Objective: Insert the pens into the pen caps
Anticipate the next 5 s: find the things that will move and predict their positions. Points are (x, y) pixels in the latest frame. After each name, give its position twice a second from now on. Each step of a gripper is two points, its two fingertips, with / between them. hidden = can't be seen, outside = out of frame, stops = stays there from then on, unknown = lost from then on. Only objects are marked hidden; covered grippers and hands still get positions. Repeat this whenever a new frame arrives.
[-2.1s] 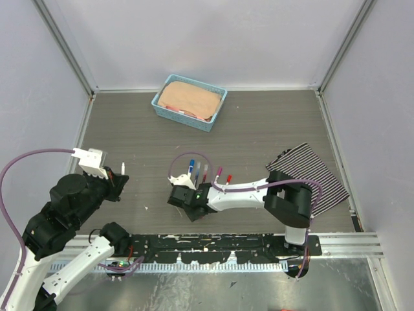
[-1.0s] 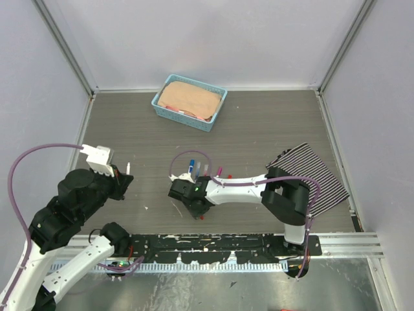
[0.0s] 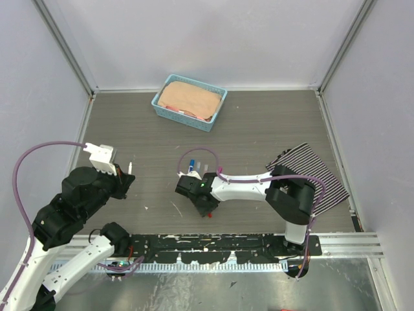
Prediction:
white pen body: (129, 176) (130, 176) (136, 174) (161, 170) (185, 175) (206, 179) stops
red pen cap: (209, 214) (209, 214) (210, 212) hidden (217, 159) (223, 156) (218, 158) (217, 160) (216, 160) stops
robot's left gripper: (132, 175)/(132, 175) (132, 175)/(132, 175) (138, 175)/(138, 175) (163, 171)/(163, 171) (198, 180)/(198, 180) (211, 180)/(211, 180) (212, 179)/(212, 179) stops
robot's right gripper: (206, 214)/(210, 211) (206, 215)/(209, 212) (207, 206)/(209, 204) (206, 169)/(208, 169) (217, 157)/(218, 156) (223, 153)/(224, 152) (216, 156)/(217, 155) (216, 158)/(217, 157) (215, 158)/(216, 157) (213, 159)/(214, 158) (212, 161)/(213, 160)

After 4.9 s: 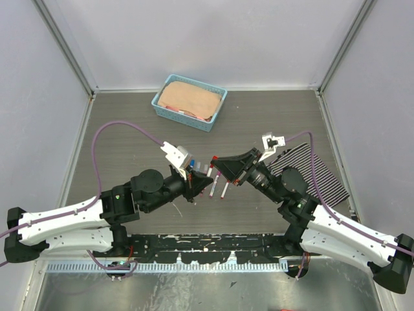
white pen body: (207, 177) (206, 174) (204, 173) (204, 173) (204, 173) (203, 174) (201, 176) (200, 180) (199, 184) (199, 189) (199, 193)
red pen cap: (213, 161) (211, 159) (209, 158) (208, 158) (208, 160) (207, 160) (206, 163) (204, 168) (203, 173) (203, 177) (203, 180)
robot's left gripper: (211, 176)/(211, 176) (210, 176)/(210, 176) (207, 172)/(207, 172) (207, 174)/(207, 174) (207, 174)/(207, 174) (206, 174)/(206, 174) (203, 175)/(203, 175) (203, 179)/(203, 179) (203, 182)/(203, 182) (203, 185)/(203, 185) (202, 190)/(202, 190)
robot's right gripper: (212, 160)/(213, 159) (211, 161)/(212, 160) (208, 169)/(215, 163) (206, 149)/(217, 145) (205, 154)/(209, 152) (204, 155)/(206, 153) (203, 158)/(205, 157) (201, 165)/(203, 164) (199, 170)/(201, 168) (200, 173)/(202, 171) (199, 178)/(202, 176)

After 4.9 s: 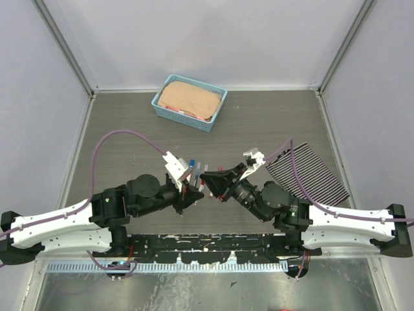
white pen body: (199, 192) (198, 193) (197, 193) (198, 190) (200, 189) (205, 192) (233, 186) (235, 186) (233, 190) stops
red pen cap: (204, 180) (201, 182) (201, 182) (200, 178) (202, 176) (208, 180) (238, 176) hidden hidden hidden (237, 183)
robot's left gripper: (202, 190)/(202, 190) (201, 191)/(201, 191) (200, 194)/(200, 194) (200, 184)/(200, 184) (202, 190)/(202, 190) (208, 193)/(208, 193) (233, 187)/(233, 187) (235, 187)/(235, 187) (231, 192)/(231, 192) (229, 192)/(233, 194) (227, 166)/(236, 170)
robot's right gripper: (199, 178)/(202, 176) (197, 179)/(199, 178) (196, 182)/(198, 180) (200, 184)/(207, 179) (221, 186)/(237, 175) (240, 159)/(260, 157) (270, 152)/(291, 157) (278, 157)/(300, 163) (280, 158)/(303, 164) (280, 158)/(303, 164) (277, 160)/(301, 163)

